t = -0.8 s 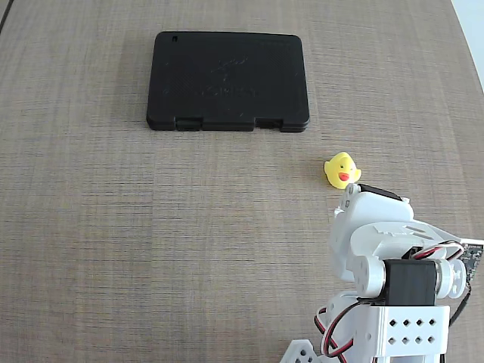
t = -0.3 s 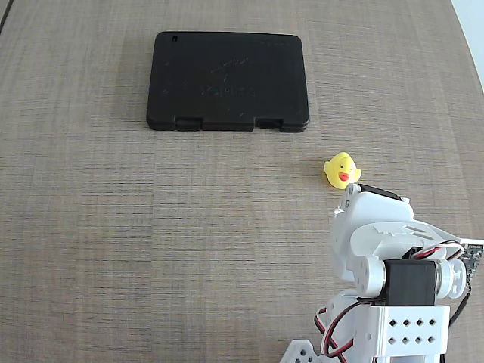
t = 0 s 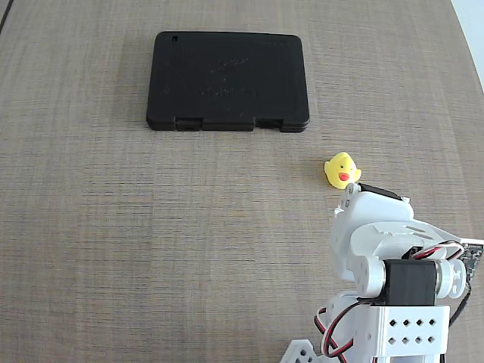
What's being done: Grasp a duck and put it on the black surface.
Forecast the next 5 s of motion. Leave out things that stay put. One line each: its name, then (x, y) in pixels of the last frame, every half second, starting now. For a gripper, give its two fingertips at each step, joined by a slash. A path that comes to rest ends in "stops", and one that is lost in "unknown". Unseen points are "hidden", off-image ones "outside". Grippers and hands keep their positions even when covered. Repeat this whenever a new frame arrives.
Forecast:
yellow rubber duck: (342, 170) (342, 170) hidden hidden (341, 173) (326, 143) (266, 77) (232, 73) (228, 72) stops
gripper: (342, 203)/(342, 203) (337, 185)/(343, 169) (324, 176)/(332, 132) (339, 191)/(349, 152) (338, 195)/(343, 172) (338, 173)/(340, 164) (265, 71)/(265, 61) (235, 81)/(234, 73) (235, 83)/(233, 57) (290, 80)/(295, 44) (337, 147)/(337, 146)

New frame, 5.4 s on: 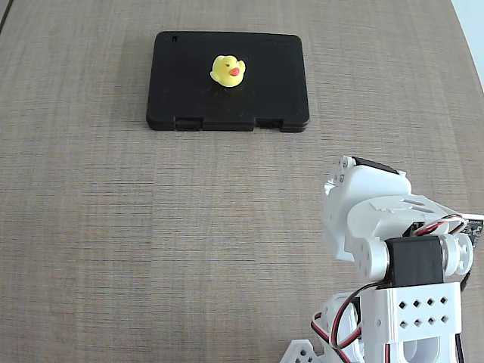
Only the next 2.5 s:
gripper: (333, 179)/(333, 178) (325, 179)/(325, 179) (327, 184)/(327, 184) (329, 191)/(329, 190) stops

